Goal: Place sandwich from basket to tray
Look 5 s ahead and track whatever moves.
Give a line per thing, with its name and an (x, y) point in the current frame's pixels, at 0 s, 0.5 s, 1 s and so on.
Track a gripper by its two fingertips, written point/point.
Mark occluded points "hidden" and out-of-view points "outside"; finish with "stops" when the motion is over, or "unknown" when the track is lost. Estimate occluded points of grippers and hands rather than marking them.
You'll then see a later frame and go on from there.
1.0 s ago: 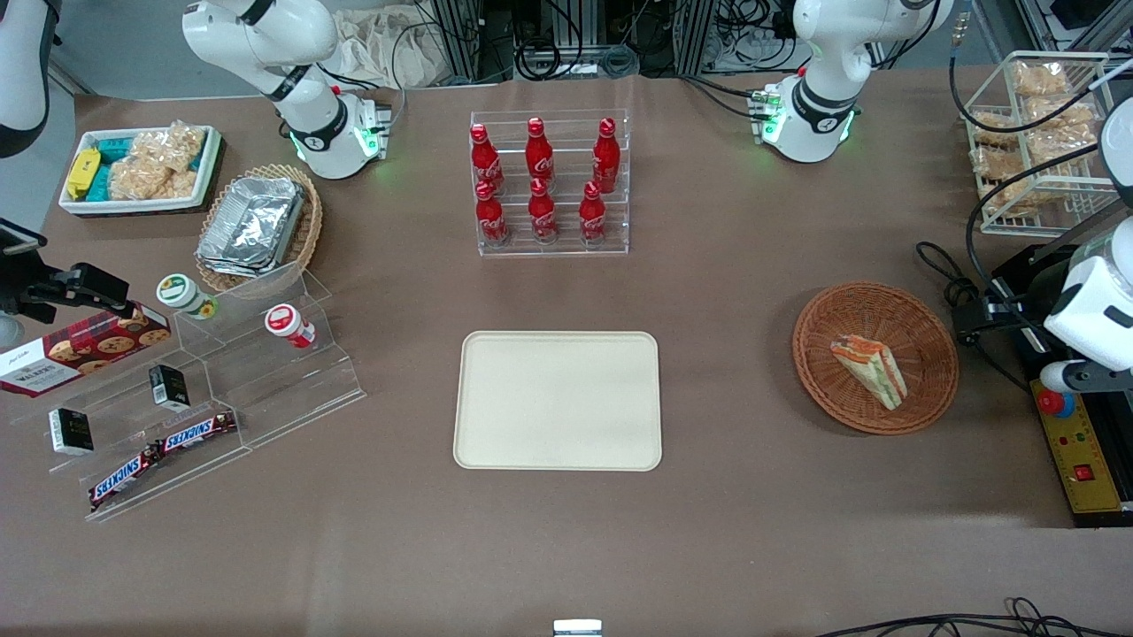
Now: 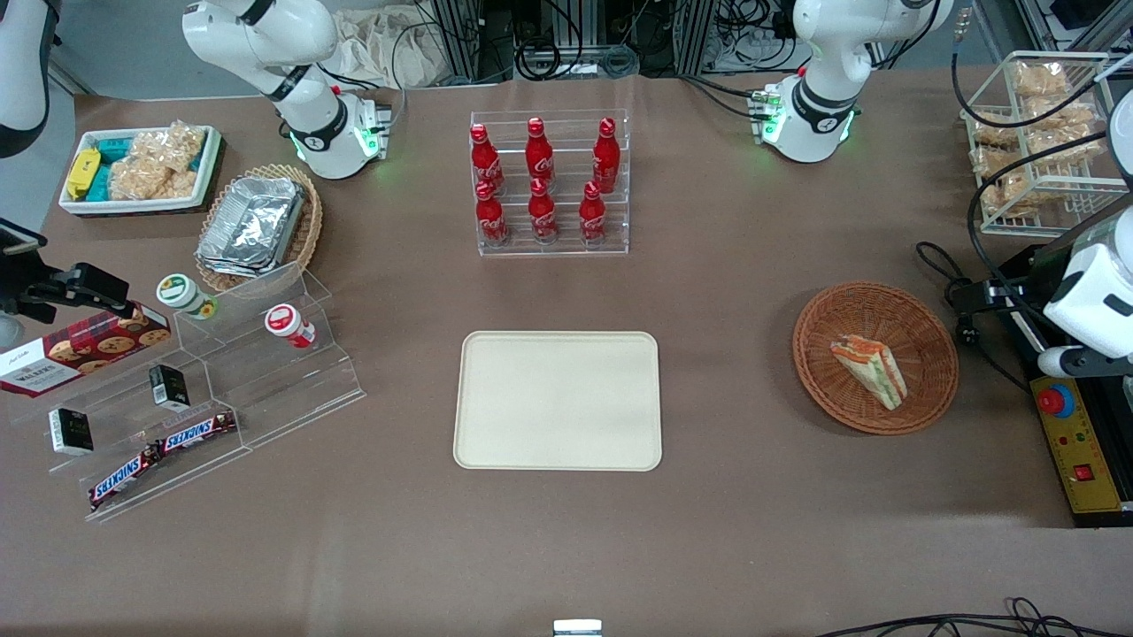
wrapped triangular sandwich: (871, 370) (871, 370) (871, 370) (871, 370) (871, 370) (871, 370) (875, 356) (899, 339) (883, 340) (759, 372) (659, 396)
gripper: (959, 322)/(1033, 316) (942, 320)/(1012, 315) (912, 327)/(971, 319) (878, 365)/(924, 344) (866, 389)/(906, 364) (862, 385)/(900, 361) (873, 373)/(888, 363) (923, 331)/(933, 326) (890, 333)/(901, 331) (735, 371)/(745, 372) (646, 391)/(655, 392)

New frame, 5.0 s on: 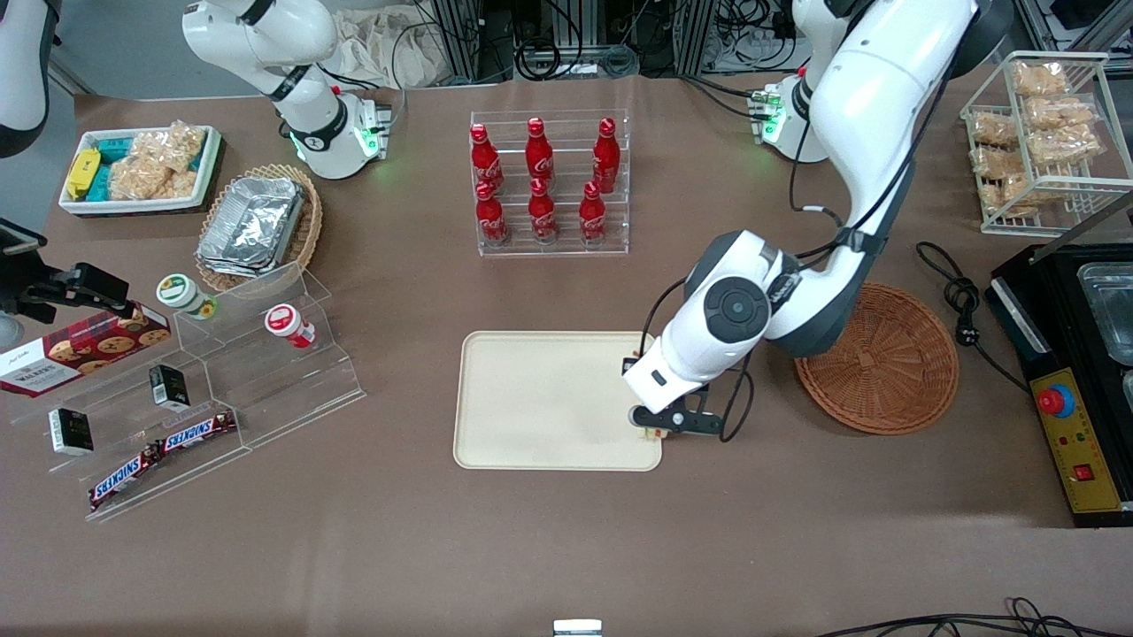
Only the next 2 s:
wrapped triangular sandwich: (651, 398) (632, 405) stops
gripper: (643, 392)/(652, 393) (628, 401)/(636, 402) (612, 401)/(653, 405) (683, 387)/(743, 387) (834, 361)/(904, 364)

